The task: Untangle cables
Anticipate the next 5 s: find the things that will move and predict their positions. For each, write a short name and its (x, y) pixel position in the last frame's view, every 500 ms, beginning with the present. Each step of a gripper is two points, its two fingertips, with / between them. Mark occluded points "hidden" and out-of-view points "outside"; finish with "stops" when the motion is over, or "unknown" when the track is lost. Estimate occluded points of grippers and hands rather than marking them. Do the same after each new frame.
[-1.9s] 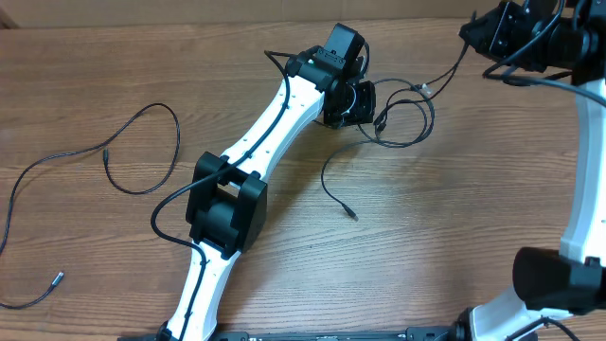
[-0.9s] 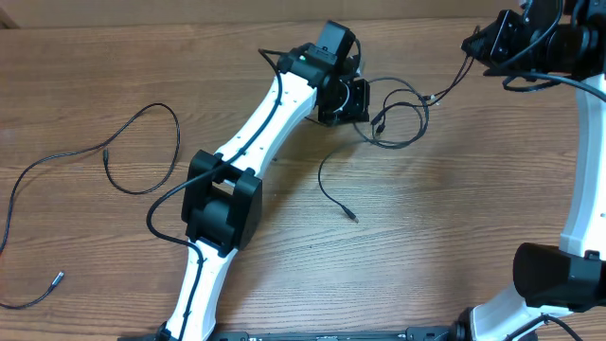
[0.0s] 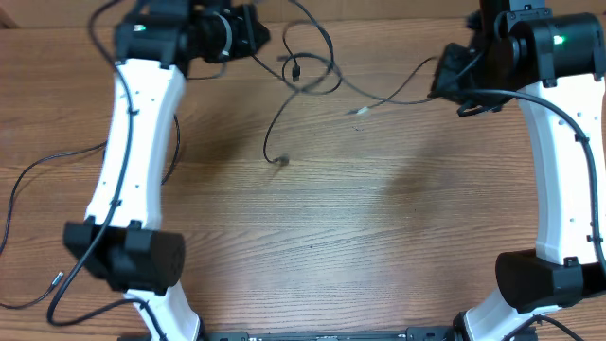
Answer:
black cable with white tags: (345, 83) (289, 107) (248, 126) (266, 130) (284, 132) (300, 130) (317, 128) (266, 140) (228, 145) (233, 156) (246, 162)
plain black cable: (297, 81) (251, 84) (219, 88) (247, 94) (271, 96) (283, 82) (295, 68) (211, 55) (199, 86) (237, 122) (259, 132)
robot's left gripper: (267, 35)/(268, 35) outside (229, 5)/(230, 5) (265, 12)/(266, 12) (260, 15)/(261, 15) (256, 16)/(256, 16) (225, 21)/(226, 21) (180, 17)/(180, 17) (145, 9)/(158, 5) (240, 62)/(257, 70) (267, 61)/(269, 62)
robot's right gripper: (441, 90)/(441, 90) (466, 124)/(466, 124) (409, 116)/(426, 122) (314, 118)/(330, 113) (317, 98)/(335, 97) (291, 108)/(305, 104) (358, 101)/(366, 103) (372, 111)/(377, 112) (375, 104)/(390, 108) (373, 82)/(396, 85) (366, 85)/(391, 87)

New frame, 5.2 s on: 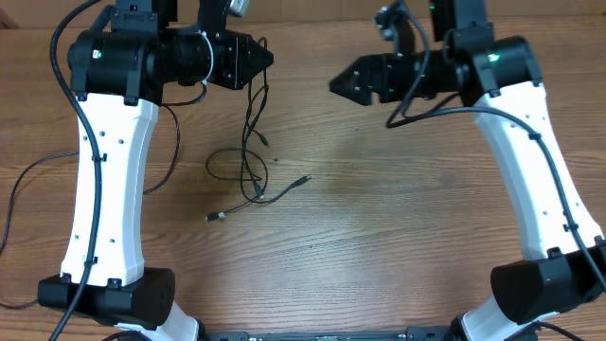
black cable with white tags: (246, 161) (267, 151) (273, 149) (279, 147) (309, 155) (327, 159) (327, 159) (327, 159) (327, 159) (327, 155) (320, 128)
plain black cable: (258, 131) (282, 116) (287, 114) (298, 112) (355, 140) (392, 153) (392, 153) (392, 153) (392, 153) (389, 149) (368, 115)
robot's left gripper: (271, 58)/(271, 58) (290, 38)/(290, 38) (289, 38)/(290, 38) (252, 14)/(252, 14) outside (122, 7)/(124, 7) (256, 80)/(269, 78) (336, 112)/(348, 116) (335, 142)/(346, 145) (346, 149)/(347, 149) (346, 55)/(346, 55)
robot's right gripper: (333, 86)/(358, 82) (299, 67)/(327, 78) (275, 74)/(291, 84) (308, 99)/(308, 100) (398, 110)/(398, 110) (436, 113)/(439, 114) (419, 113)/(443, 124) (430, 114)/(452, 126) (430, 115)/(452, 127) (429, 116)/(452, 128) (410, 96)/(434, 110)

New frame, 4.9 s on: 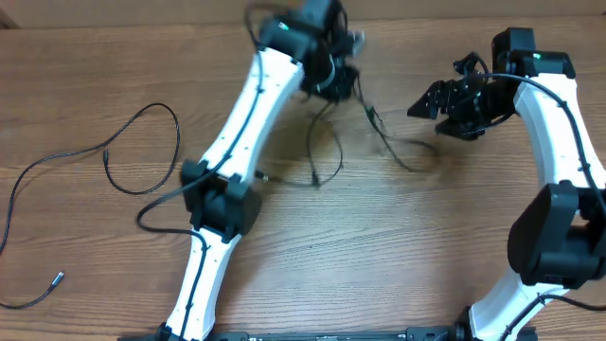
black cable with white tags: (327, 138) (295, 85) (341, 119) (332, 125) (304, 112) (248, 74) (214, 104) (180, 134) (146, 164) stops
plain black cable: (377, 133) (333, 43) (314, 59) (333, 72) (348, 73) (355, 55) (360, 74) (366, 93) (371, 112) (361, 81) (357, 89)
robot's left gripper: (348, 96)/(348, 96) (336, 10)/(336, 10) (319, 1)/(319, 1) (321, 2)/(321, 2) outside outside outside outside/(41, 37) (99, 31)/(132, 6) (203, 7)/(243, 18) (291, 11)/(302, 46)
robot's right gripper: (411, 112)/(434, 126) (367, 57)/(393, 58) (329, 59)/(354, 64) (328, 31)/(352, 47) (309, 61)/(318, 66) (396, 66)/(396, 66) (438, 102)/(438, 102) (410, 105)/(410, 105) (358, 79)/(358, 79) (350, 49)/(350, 49) (353, 39)/(353, 39)

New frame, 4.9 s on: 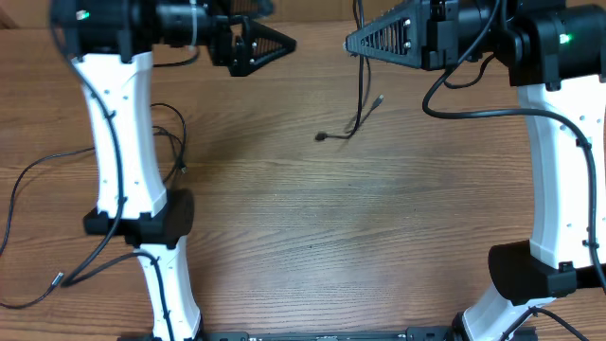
plain black cable: (358, 87) (354, 97) (333, 116) (237, 126) (141, 136) (106, 156) (138, 178) (134, 184) stops
robot's left gripper: (279, 11)/(297, 44) (321, 1)/(321, 45) (357, 16)/(358, 21) (229, 7)/(229, 7) (48, 9)/(48, 8) (35, 41)/(86, 14) (25, 59)/(77, 12) (32, 58)/(82, 8) stops
robot's right gripper: (352, 44)/(352, 44) (350, 16)/(350, 16) (331, 26)/(331, 26) (386, 6)/(383, 6) (355, 80)/(381, 86) (348, 103)/(374, 107) (341, 115)/(375, 115) (400, 112)/(454, 95) (471, 160)/(544, 136) (453, 87)/(519, 78) (447, 154)/(506, 140)

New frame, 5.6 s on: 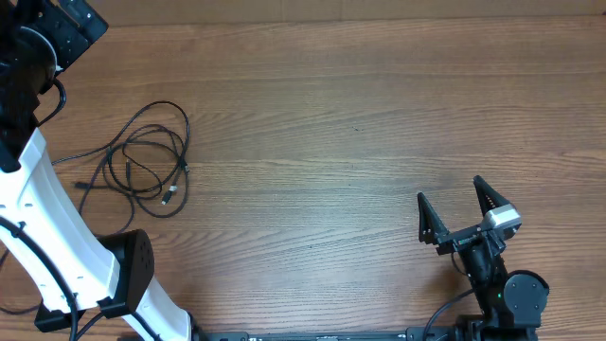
robot's left gripper: (33, 58)/(83, 8) (33, 58)/(83, 8) (33, 58)/(83, 8) (32, 58)/(82, 8) (52, 67)/(109, 34) (104, 135)/(160, 122) (141, 191)/(195, 186) (143, 206)/(196, 199) stops
robot's right gripper: (423, 194)/(473, 178) (417, 201)/(464, 186) stops

